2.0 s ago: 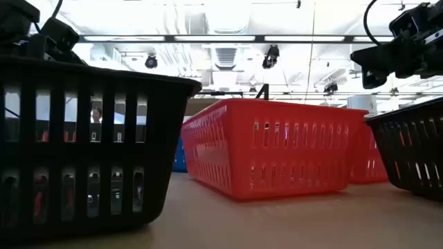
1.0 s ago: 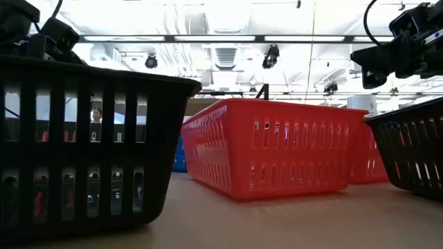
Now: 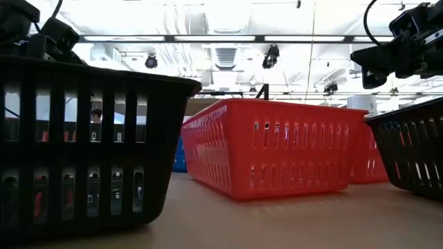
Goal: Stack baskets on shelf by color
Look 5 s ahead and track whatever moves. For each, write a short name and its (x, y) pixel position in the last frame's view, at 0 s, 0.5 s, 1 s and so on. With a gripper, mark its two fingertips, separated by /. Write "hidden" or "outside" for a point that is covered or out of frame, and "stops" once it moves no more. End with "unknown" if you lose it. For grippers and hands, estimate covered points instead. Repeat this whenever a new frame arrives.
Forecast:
blue plastic basket: (177, 149) (177, 149) (177, 149) (177, 149) (177, 148) (177, 148) (174, 127) (168, 76) (148, 58) (129, 80) hidden
robot's left gripper: (116, 89)/(116, 89) (120, 35)/(120, 35) (133, 25)/(133, 25) (131, 81)/(128, 81) (149, 127)/(131, 132) (160, 135)/(146, 139) (158, 135)/(157, 135) (170, 43)/(170, 43) (144, 51)/(144, 51) (129, 72)/(129, 72) (126, 72)/(125, 72)

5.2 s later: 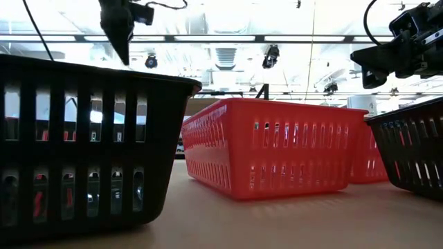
red plastic basket: (43, 162) (43, 162) (43, 162) (43, 162) (45, 161) (90, 99) (151, 66) (184, 80) (184, 85) stops
robot's left gripper: (126, 62)/(125, 61) (107, 40)/(102, 34) (39, 77)/(36, 64) (6, 127)/(1, 123) (13, 134)/(8, 135) (35, 75)/(35, 75) (175, 33)/(175, 33) (176, 70)/(176, 70) (176, 74)/(176, 74) (177, 73)/(177, 74) (179, 49)/(178, 46)

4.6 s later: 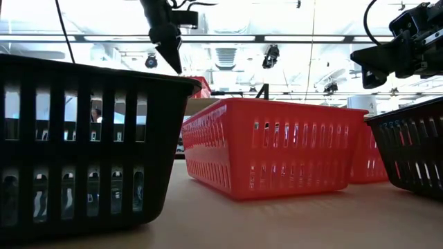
black plastic basket: (87, 148) (87, 148) (87, 148) (87, 148) (87, 148) (83, 132) (76, 106) (224, 4) (235, 59) (236, 72) (237, 84)
robot's left gripper: (178, 71)/(178, 71) (176, 44)/(173, 40) (159, 12)/outside outside (62, 44)/outside (47, 157)/outside (27, 81)/(26, 81) outside (230, 56)/(230, 56) (231, 76)/(231, 76) (229, 81)/(229, 82)

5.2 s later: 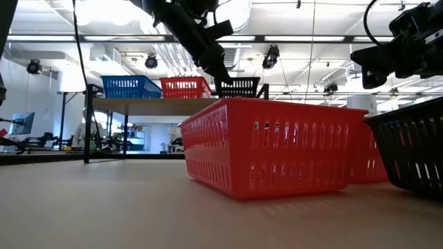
robot's left gripper: (228, 81)/(229, 82) (224, 45)/(228, 45) (199, 7)/(201, 5) (159, 52)/(161, 49) (190, 57)/(191, 49) (194, 71)/(197, 67) (190, 97)/(196, 97) (184, 79)/(188, 77) (163, 90)/(166, 88) (162, 102)/(165, 102) (167, 103)/(171, 102)
robot's right gripper: (356, 60)/(355, 60) (356, 60)/(355, 60) (356, 60)/(355, 60) (356, 60)/(355, 60) (356, 60)/(355, 60) (356, 60)/(355, 60) (354, 30)/(354, 31) (337, 72)/(336, 74) (342, 97)/(338, 102) (336, 123)/(331, 122) (335, 131)/(334, 130)

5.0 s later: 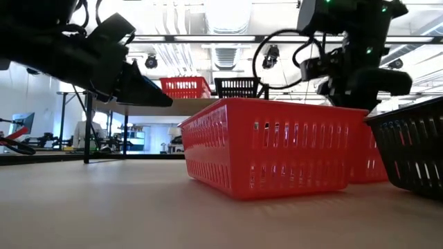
blue plastic basket: hidden hidden (100, 106) (89, 122) (71, 149) (71, 149) (71, 149) (70, 129) (69, 79) (121, 20) (139, 46)
robot's left gripper: (167, 103)/(171, 102) (174, 45)/(176, 43) outside outside outside (140, 22)/(138, 8) (95, 96)/(88, 89) (69, 147)/(65, 149) (43, 81)/(42, 81) outside (132, 40)/(132, 40)
robot's right gripper: (335, 131)/(334, 130) (307, 65)/(307, 65) (193, 71)/(193, 71) (130, 116)/(132, 115) (208, 86)/(209, 85) (333, 13)/(325, 18) (354, 36)/(348, 39) outside outside outside outside

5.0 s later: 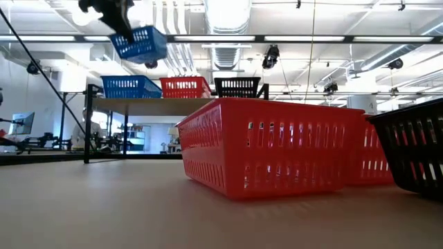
blue plastic basket: (139, 46) (129, 69) (129, 76) (129, 79) (129, 81) stops
red plastic basket: (266, 147) (266, 147) (266, 147) (266, 147) (266, 147) (257, 148) (236, 148) (214, 149) (200, 149) (188, 149) (176, 149)
robot's left gripper: (132, 40)/(132, 40) (118, 64)/(118, 64) (120, 66)/(118, 66) (126, 48)/(124, 46) (168, 20)/(165, 15) (217, 28)/(214, 18) (226, 113)/(227, 105) (170, 104)/(168, 109) (220, 56)/(223, 46) (247, 120)/(249, 111) (218, 114)/(225, 112)
robot's right gripper: outside outside outside outside (356, 7)/(346, 14) (371, 59)/(357, 66) (359, 83)/(352, 83) (346, 99)/(342, 96) (346, 86)/(343, 84) stops

